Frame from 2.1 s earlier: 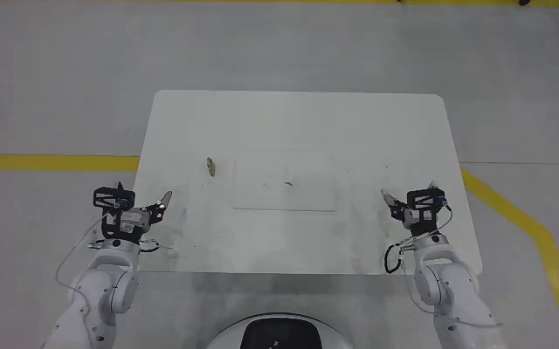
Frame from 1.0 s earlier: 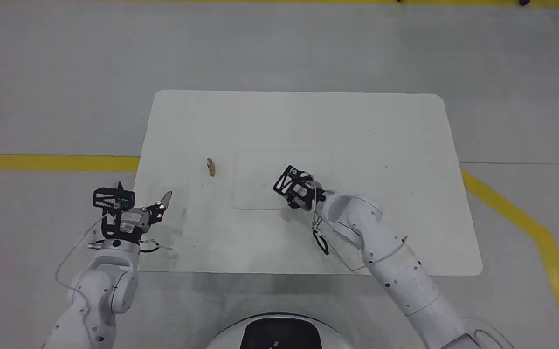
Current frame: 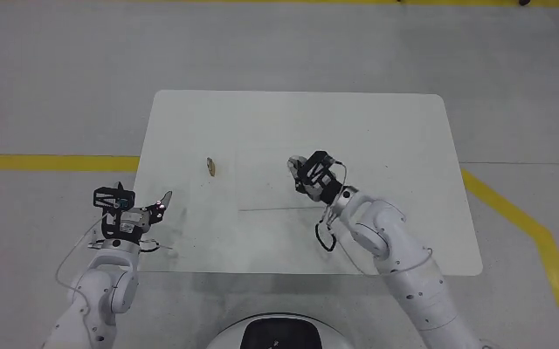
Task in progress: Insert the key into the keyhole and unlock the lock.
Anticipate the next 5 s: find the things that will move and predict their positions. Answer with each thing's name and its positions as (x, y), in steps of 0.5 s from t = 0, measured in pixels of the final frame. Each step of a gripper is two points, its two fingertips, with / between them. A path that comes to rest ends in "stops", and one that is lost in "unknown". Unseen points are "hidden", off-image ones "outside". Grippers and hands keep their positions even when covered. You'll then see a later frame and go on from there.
small silver key: (290, 166) (315, 166) (312, 167) (303, 169) (292, 171) (281, 173) (275, 174) (273, 175) (271, 177) (268, 176) (267, 179)
left gripper: (171, 191)/(120, 182) (171, 191)/(120, 182) (219, 203)/(184, 193) (235, 194)/(220, 194) (242, 180)/(248, 194) (253, 171)/(267, 190) (265, 170)/(269, 182) (267, 170)/(268, 179) (267, 173)/(264, 176) (264, 173)/(261, 176) (262, 176)/(259, 179)
right gripper: (290, 164)/(293, 160) (321, 163)/(320, 158) (317, 165)/(316, 159) (308, 166)/(307, 161) (297, 168)/(296, 162) (286, 170)/(284, 164) (277, 171)/(276, 166) (276, 173)/(275, 167) (274, 174)/(273, 168) (273, 174)/(272, 168) (273, 179)/(271, 174)

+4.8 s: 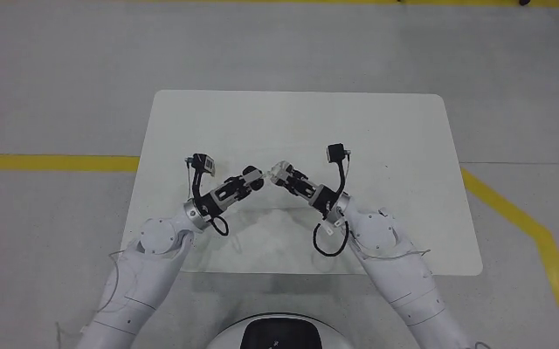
small silver key: (266, 174) (267, 185) (268, 195) (267, 195) (266, 195) (273, 189) (293, 173) (308, 159) stops
left gripper: (261, 172)/(259, 175) (263, 182)/(260, 185) (265, 193)/(262, 195) (263, 193)/(260, 195) (261, 193)/(259, 195) (232, 175)/(234, 186) (195, 173)/(184, 181) (209, 170)/(166, 169) (210, 166)/(182, 164) (213, 163)/(195, 162) (217, 163)/(205, 164)
right gripper: (273, 174)/(272, 168) (273, 188)/(271, 182) (273, 202)/(271, 196) (271, 202)/(270, 197) (270, 202)/(268, 197) (279, 193)/(277, 189) (298, 178)/(297, 174) (313, 167)/(313, 161) stops

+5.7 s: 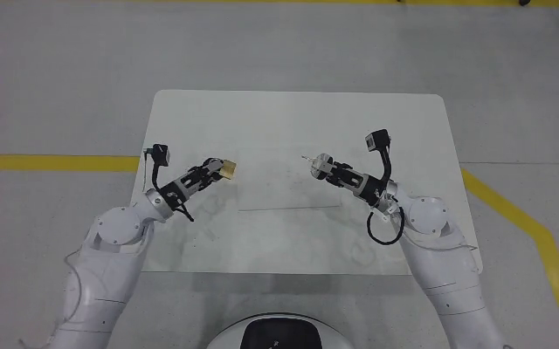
small silver key: (308, 159) (306, 159) (289, 164) (255, 177) (246, 181) (255, 174) (269, 162) (281, 153) (282, 156) (276, 162) (263, 165)
brass padlock: (224, 168) (217, 170) (230, 170) (251, 164) (253, 165) (255, 164) (260, 170) (259, 180) (259, 188) (260, 195) (261, 201)
left gripper: (223, 162)/(219, 168) (215, 162)/(214, 175) (229, 161)/(227, 174) (249, 158)/(247, 171) (251, 160)/(249, 173) (253, 163)/(252, 176) (256, 168)/(255, 179) (256, 177)/(255, 185) (256, 186)/(254, 191) (257, 192)/(256, 195) (258, 197)/(257, 201)
right gripper: (313, 167)/(313, 161) (311, 167)/(310, 161) (294, 170)/(293, 165) (259, 180)/(257, 177) (251, 184)/(249, 181) (259, 176)/(259, 172) (274, 166)/(273, 162) (287, 160)/(285, 155) (288, 162)/(286, 158) (283, 167)/(281, 163) (270, 170)/(267, 165)

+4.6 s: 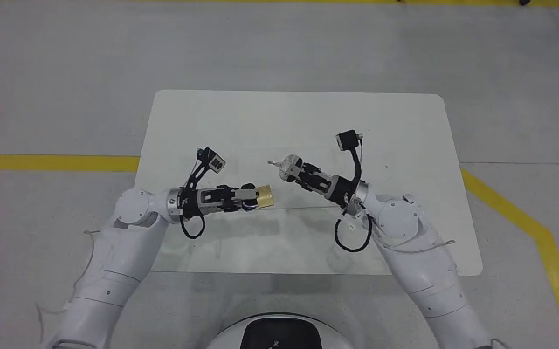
small silver key: (275, 163) (259, 166) (259, 170) (259, 171) (258, 172) (258, 172) (259, 172) (269, 170) (275, 169) (266, 172) (269, 167)
brass padlock: (260, 196) (261, 202) (262, 199) (261, 197) (261, 196) (261, 195) (260, 194) (261, 191) (261, 189) (256, 184) (247, 175)
left gripper: (258, 194)/(256, 196) (259, 198)/(257, 202) (259, 195)/(257, 198) (259, 192)/(257, 195) (259, 190)/(257, 193) (259, 188)/(257, 191) (260, 185)/(257, 189) (260, 183)/(257, 187) (260, 180)/(257, 184) (258, 172)/(255, 179) (254, 163)/(250, 174)
right gripper: (282, 168)/(280, 164) (266, 170)/(264, 166) (266, 174)/(264, 170) (266, 174)/(264, 170) (266, 175)/(263, 171) (265, 175)/(263, 172) (266, 176)/(264, 172) (276, 174)/(274, 170) (281, 174)/(279, 169) (272, 177)/(270, 172) (275, 173)/(274, 168)

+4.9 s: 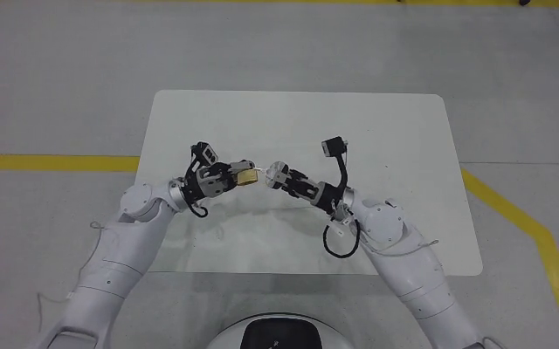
small silver key: (262, 170) (287, 163) (296, 167) (299, 165) (312, 159) (316, 169) (322, 179) (323, 174) (328, 168) stops
brass padlock: (246, 175) (253, 174) (259, 174) (259, 174) (259, 174) (264, 168) (293, 155) (311, 152) (320, 154) (323, 154) (324, 156)
left gripper: (252, 163)/(249, 174) (259, 165)/(255, 176) (265, 166)/(259, 176) (265, 166)/(259, 176) (264, 165)/(259, 176) (269, 159)/(265, 170) (297, 145)/(294, 156) (314, 142)/(310, 153) (322, 144)/(319, 154) (326, 145)/(322, 154) (327, 147)/(323, 156)
right gripper: (268, 175)/(266, 171) (293, 170)/(292, 165) (301, 174)/(300, 169) (304, 172)/(303, 168) (316, 170)/(316, 163) (319, 180)/(319, 173) (324, 188)/(325, 182) (324, 183)/(326, 177) (327, 176)/(331, 171) stops

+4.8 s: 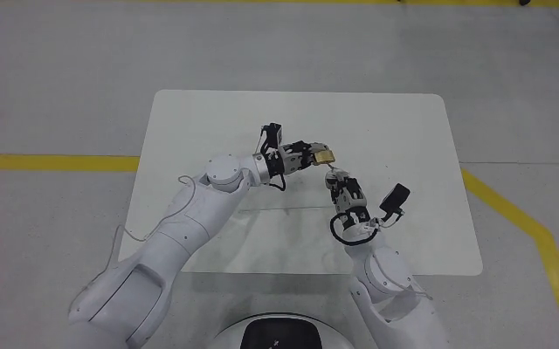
small silver key: (332, 168) (328, 170) (326, 170) (326, 170) (353, 170) (357, 174) stops
brass padlock: (323, 155) (325, 157) (320, 157) (320, 157) (321, 147) (346, 154) (349, 158) stops
left gripper: (327, 147)/(322, 155) (328, 148)/(323, 157) (324, 148)/(320, 158) (324, 148)/(320, 158) (321, 138)/(320, 148) (347, 143)/(344, 153) (352, 148)/(348, 156) stops
right gripper: (332, 175)/(335, 170) (328, 177)/(332, 172) (328, 179)/(330, 173) (328, 179)/(330, 173) (353, 180)/(357, 174) (355, 184)/(360, 178) (357, 185)/(362, 180) (358, 184)/(363, 179) stops

